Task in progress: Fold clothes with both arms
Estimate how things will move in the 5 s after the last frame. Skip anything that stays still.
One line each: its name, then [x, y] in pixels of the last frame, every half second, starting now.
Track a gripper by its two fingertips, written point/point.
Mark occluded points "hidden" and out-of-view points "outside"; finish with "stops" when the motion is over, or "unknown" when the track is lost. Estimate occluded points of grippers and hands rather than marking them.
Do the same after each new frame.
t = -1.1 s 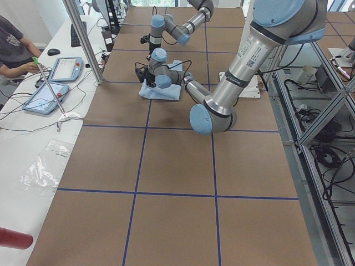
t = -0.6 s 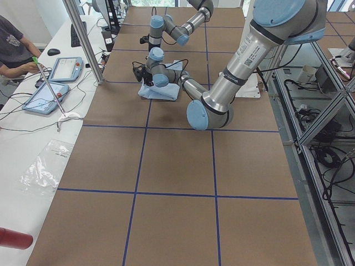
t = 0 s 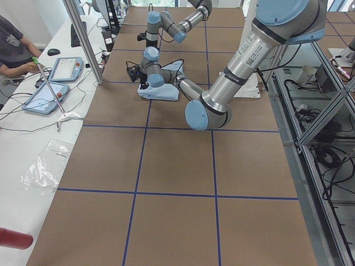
robot's left gripper: [140, 90]/[135, 80] [139, 98]/[135, 86] [139, 109]/[139, 96] [127, 132]/[135, 118] [126, 175]/[141, 160] [137, 199]/[151, 183] [144, 201]/[154, 183] [155, 188]/[161, 168] [159, 195]/[163, 175] [157, 193]/[161, 173] [156, 193]/[161, 173]
robot's right gripper: [147, 65]/[153, 62] [147, 63]/[154, 59] [151, 47]/[154, 41] [156, 26]/[156, 20] [169, 11]/[168, 7] [174, 9]/[173, 5] [176, 8]/[175, 4] [177, 8]/[176, 4] [177, 7]/[177, 3] [179, 5]/[179, 1] [179, 5]/[181, 1]

